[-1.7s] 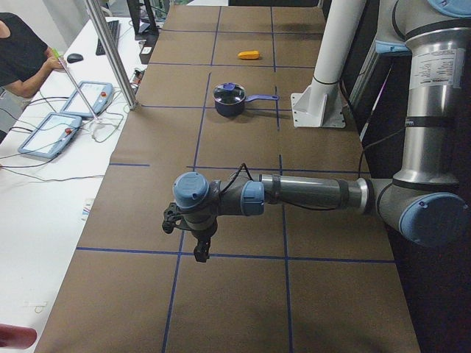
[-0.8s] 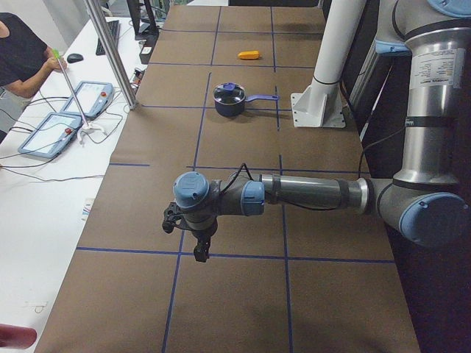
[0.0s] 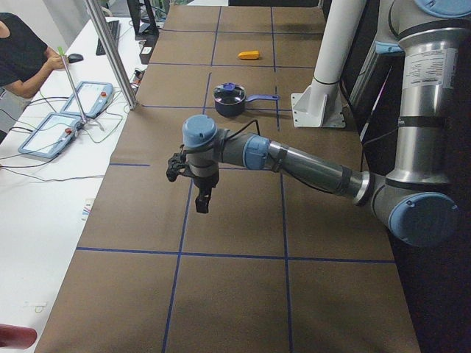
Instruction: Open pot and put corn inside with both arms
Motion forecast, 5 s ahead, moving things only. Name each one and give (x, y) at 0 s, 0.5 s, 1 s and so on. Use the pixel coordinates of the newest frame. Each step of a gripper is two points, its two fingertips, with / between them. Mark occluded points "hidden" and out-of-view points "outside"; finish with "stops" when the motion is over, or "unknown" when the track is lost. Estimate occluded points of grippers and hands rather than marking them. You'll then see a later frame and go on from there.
robot's left gripper: (206, 210)/(213, 187) (231, 143)/(233, 126) (237, 103)/(237, 90) (233, 86)/(233, 74) (234, 83)/(233, 72) (233, 87)/(232, 75) (232, 91)/(231, 79) (231, 92)/(230, 81) stops
robot's right gripper: outside outside outside outside outside outside (227, 5)/(227, 0) stops

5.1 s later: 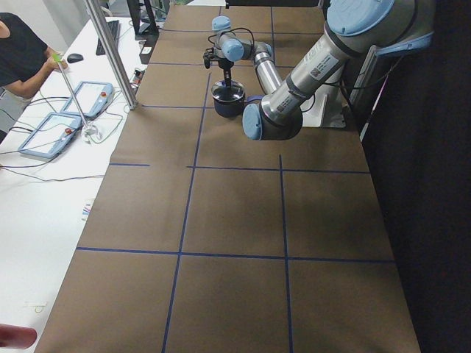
glass lid with blue knob: (227, 90) (223, 94) (222, 99) (224, 108) (227, 117) (231, 124) (235, 130) (238, 135) (237, 137) stops
robot's left gripper: (229, 90)/(229, 82) (225, 89)/(224, 81) (223, 100)/(222, 92) (227, 110)/(226, 101) (230, 117)/(228, 108) (239, 125)/(238, 116) (241, 132)/(239, 123) (240, 135)/(239, 126) stops
robot's right gripper: (227, 7)/(227, 2) (227, 11)/(228, 6) (228, 28)/(230, 22) (232, 40)/(234, 34) (236, 47)/(238, 40) stops

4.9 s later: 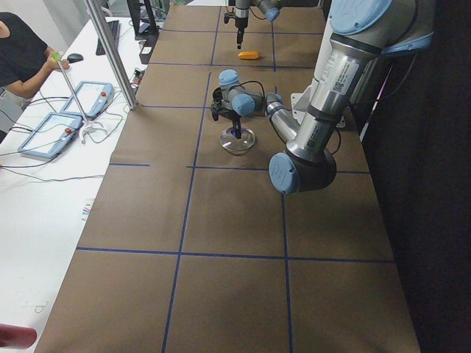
yellow corn cob: (249, 55) (249, 55) (249, 55) (249, 55) (249, 55) (249, 55) (249, 54) (246, 53) (239, 51) (237, 57) (239, 69)
robot's left gripper: (239, 138)/(238, 129) (239, 139)/(238, 130) (238, 139)/(236, 126) (236, 132)/(233, 119) (233, 127)/(231, 113) (228, 130)/(228, 116) (220, 148)/(223, 132) (204, 186)/(211, 167) (191, 229)/(202, 206) (193, 256)/(203, 230) (195, 261)/(204, 235)
robot's right gripper: (239, 48)/(241, 41) (239, 48)/(241, 41) (240, 49)/(241, 41) (245, 52)/(246, 44) (250, 56)/(250, 48) (250, 58)/(251, 50) (250, 57)/(250, 53) (249, 54)/(249, 50) (240, 51)/(241, 48) (239, 59)/(240, 55) (241, 77)/(241, 73)

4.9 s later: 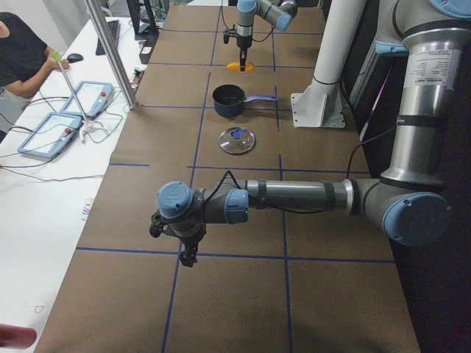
yellow corn cob: (241, 67) (235, 76) (230, 85) (228, 93) (229, 100) stops
robot's left gripper: (195, 261)/(204, 234) (195, 261)/(204, 235) (195, 261)/(204, 234) (195, 260)/(203, 234) (194, 259)/(203, 233) (194, 259)/(202, 233) (194, 258)/(202, 232) (194, 258)/(202, 232) (194, 258)/(203, 232) (198, 262)/(205, 236) (204, 266)/(211, 240)
robot's right gripper: (242, 71)/(243, 67) (232, 90)/(233, 86) (229, 94)/(230, 89) (229, 95)/(231, 87) (228, 94)/(230, 83) (222, 68)/(223, 59) (216, 38)/(215, 29) (220, 17)/(218, 9) (226, 8)/(225, 1) (230, 6)/outside (235, 5)/outside

